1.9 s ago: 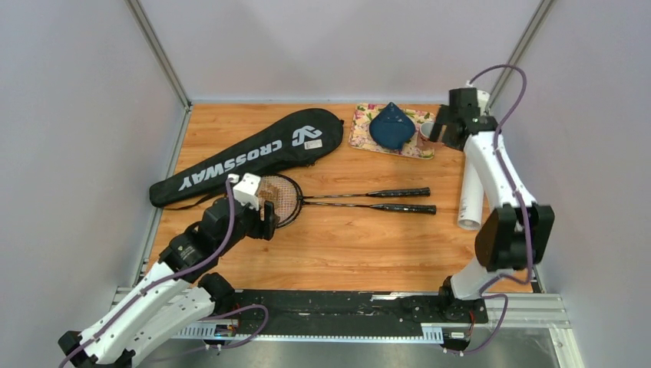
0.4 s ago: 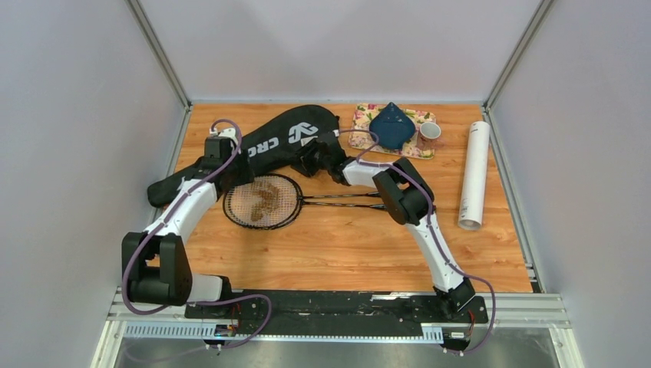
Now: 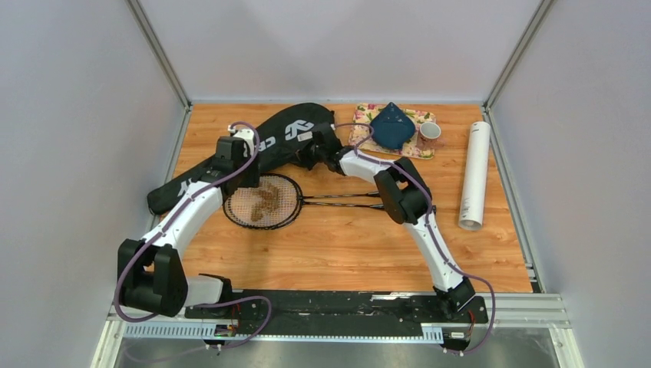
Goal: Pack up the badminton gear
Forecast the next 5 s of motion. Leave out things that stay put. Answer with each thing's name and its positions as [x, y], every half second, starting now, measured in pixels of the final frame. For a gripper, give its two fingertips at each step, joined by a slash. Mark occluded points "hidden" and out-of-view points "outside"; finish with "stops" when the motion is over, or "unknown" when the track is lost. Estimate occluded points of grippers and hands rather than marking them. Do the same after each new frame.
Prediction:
black Crossway racket bag: [251, 156] [256, 183] [266, 185] [270, 183] [273, 184] [278, 186] [280, 186] [282, 186] stops
robot's left gripper: [241, 176]/[256, 177] [259, 168]/[274, 173] [270, 181]/[284, 186] [270, 189]/[285, 194] [279, 196]/[280, 196] [284, 192]/[284, 192] [287, 191]/[287, 191] [289, 191]/[289, 191] [289, 189]/[289, 189] [281, 187]/[297, 189] [294, 190]/[294, 190]
robot's right gripper: [287, 158]/[287, 158] [287, 146]/[287, 146] [301, 152]/[301, 152] [299, 141]/[299, 141] [301, 140]/[302, 141] [300, 165]/[307, 173] [296, 168]/[300, 172] [292, 170]/[294, 173] [299, 171]/[299, 171] stops

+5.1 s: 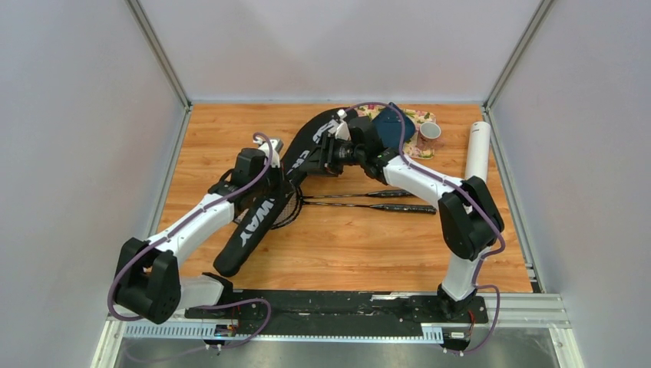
black Crossway racket bag: [286, 187] [288, 186] [290, 186] [291, 186] [291, 186] [290, 188] [296, 190] [301, 193] stops
robot's right gripper: [301, 166]/[308, 171] [319, 171]/[325, 175] [313, 165]/[317, 169] [311, 166]/[313, 168] [309, 169]/[311, 170] [304, 169]/[305, 170] stops

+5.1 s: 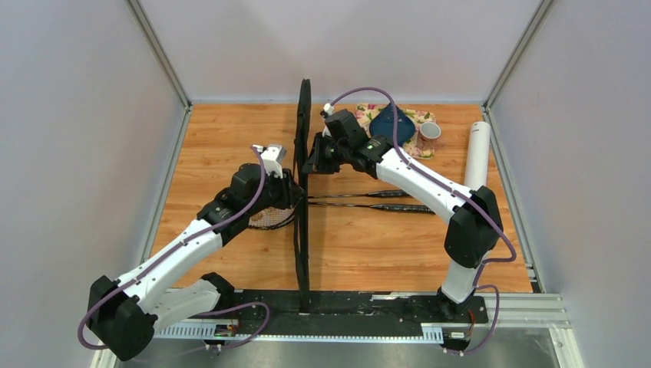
black Crossway racket bag: [302, 193] [291, 190] [266, 176] [242, 178] [231, 184] [233, 186] [229, 183] [232, 184] [242, 181] [255, 184] [262, 181]
black badminton racket: [327, 197] [327, 197] [327, 197] [327, 197] [327, 198] [327, 197] [330, 180] [333, 163] [328, 181] [312, 178] [300, 177]
robot's left gripper: [297, 190]/[305, 191] [294, 188]/[294, 188] [262, 162]/[262, 162] [228, 170]/[228, 170] [226, 175]/[226, 175] [227, 175]/[227, 175] [217, 174]/[217, 174] [226, 172]/[226, 172] [239, 165]/[239, 165] [258, 167]/[258, 167] [281, 178]/[281, 178]
robot's right gripper: [304, 170]/[304, 170] [299, 168]/[302, 168] [333, 170]/[350, 158] [327, 193]/[332, 184] [336, 199]/[339, 192] [335, 195]/[337, 189] [337, 177]/[337, 176] [354, 155]/[354, 155] [353, 175]/[353, 175] [328, 180]/[328, 180] [307, 185]/[308, 185]

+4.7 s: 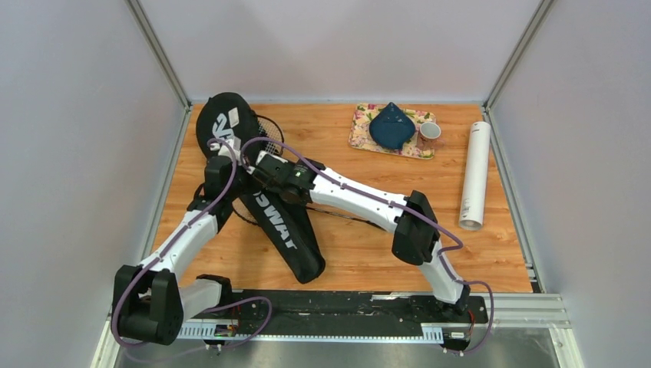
black Crossway racket bag: [256, 182] [266, 179] [279, 185] [288, 202] [288, 210] [285, 210] [285, 209] [285, 201] [284, 205] [283, 210] [284, 216]
black badminton racket: [300, 175] [300, 179] [306, 182] [313, 201] [314, 209] [312, 208] [310, 205] [303, 200] [299, 208] [295, 216] [297, 220]
robot's left gripper: [270, 176]/[270, 176] [286, 179]/[286, 179] [293, 187]/[293, 187] [301, 190]/[301, 190] [301, 197]/[301, 197] [298, 202]/[298, 202] [299, 200]/[299, 200] [303, 191]/[303, 191] [301, 195]/[301, 195] [301, 208]/[301, 208] [298, 214]/[299, 214]
robot's right gripper: [315, 176]/[315, 175] [306, 184]/[306, 184] [308, 176]/[308, 176] [297, 161]/[297, 161] [320, 198]/[333, 194] [335, 252]/[349, 244] [334, 243]/[338, 241] [320, 236]/[326, 234] [311, 241]/[316, 240] [300, 252]/[307, 252] [299, 243]/[307, 242]

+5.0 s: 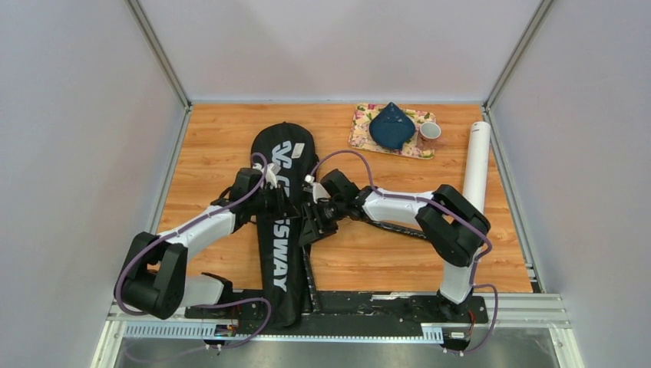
black Crossway racket bag: [284, 217] [284, 217] [284, 217] [295, 199] [302, 195] [304, 198] [305, 201] [306, 203] [307, 203] [303, 207] [300, 211]
black badminton racket: [297, 221] [297, 221] [297, 221] [303, 199] [307, 195] [308, 199] [306, 202] [305, 205] [304, 206] [301, 209] [299, 212]
robot's left gripper: [297, 215]/[299, 214] [292, 225]/[302, 226] [290, 224]/[299, 224] [291, 219]/[305, 220] [296, 200]/[312, 200] [300, 207]/[315, 206] [302, 206]/[308, 205] [291, 219]/[291, 219] [290, 219]/[290, 219] [290, 225]/[290, 225] [290, 224]/[290, 224]
robot's right gripper: [300, 242]/[309, 241] [314, 222]/[321, 222] [306, 220]/[310, 221] [308, 197]/[308, 197] [314, 192]/[314, 192] [312, 188]/[312, 188] [308, 188]/[308, 188] [325, 188]/[325, 188] [332, 189]/[332, 189] [312, 216]/[326, 205] [305, 244]/[316, 235]

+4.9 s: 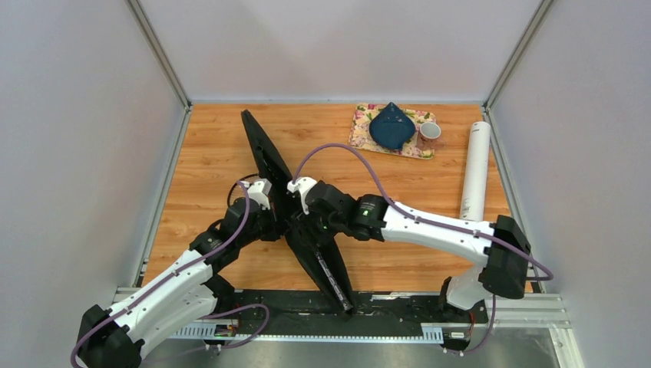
black Crossway racket bag: [299, 211] [300, 211] [296, 210] [288, 210] [276, 212] [271, 213] [267, 212] [277, 202] [292, 205] stops
black badminton racket: [328, 210] [328, 210] [328, 210] [329, 211] [331, 212] [336, 200] [351, 177] [359, 202] [360, 213] [349, 223] [332, 217]
robot's left gripper: [291, 224]/[291, 224] [291, 225]/[291, 225] [288, 221]/[288, 221] [280, 214]/[280, 214] [275, 219]/[275, 219] [271, 221]/[271, 221] [270, 215]/[270, 215] [279, 200]/[279, 200] [292, 198]/[292, 198] [298, 203]/[298, 203] [305, 209]/[305, 209]
robot's right gripper: [303, 241]/[313, 232] [319, 245]/[320, 244] [307, 241]/[323, 227] [348, 196]/[363, 184] [345, 226]/[352, 214] [339, 208]/[339, 208] [357, 172]/[357, 172] [368, 205]/[368, 205] [363, 219]/[363, 219] [343, 228]/[344, 228] [329, 223]/[329, 223]

